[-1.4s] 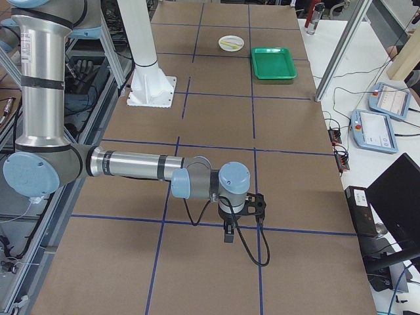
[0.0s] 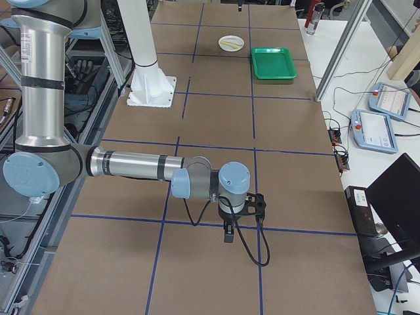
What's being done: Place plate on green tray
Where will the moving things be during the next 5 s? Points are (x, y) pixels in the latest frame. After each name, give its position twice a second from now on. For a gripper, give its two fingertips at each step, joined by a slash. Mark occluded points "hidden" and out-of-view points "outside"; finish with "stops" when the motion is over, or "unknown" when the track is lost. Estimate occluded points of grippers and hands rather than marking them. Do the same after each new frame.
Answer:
white plate with yellow utensil: (231, 43) (231, 43) (231, 43) (231, 43) (231, 43) (231, 43) (231, 43) (231, 42) (230, 37) (235, 34) (246, 33)
robot's left gripper: (239, 10)/(239, 14) (237, 25)/(236, 30) (236, 31)/(235, 37) (235, 34)/(234, 40) (235, 36)/(233, 41) (234, 38)/(233, 43) (234, 40)/(233, 42) (232, 41)/(232, 41) (231, 36)/(231, 36) (232, 29)/(232, 29) (244, 31)/(244, 31)

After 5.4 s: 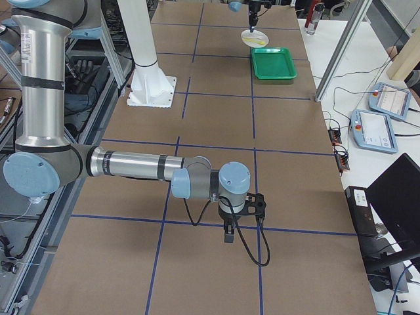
white plate with yellow utensil: (255, 38) (269, 52) (271, 57) (272, 60) stops
robot's left gripper: (253, 38)/(253, 39) (261, 50)/(262, 50) (264, 57)/(265, 57) (264, 58)/(264, 58) (262, 58)/(264, 58) (260, 54)/(266, 55) (259, 43)/(264, 44) (259, 26)/(260, 30) (259, 12)/(256, 19) (249, 2)/(245, 9) outside

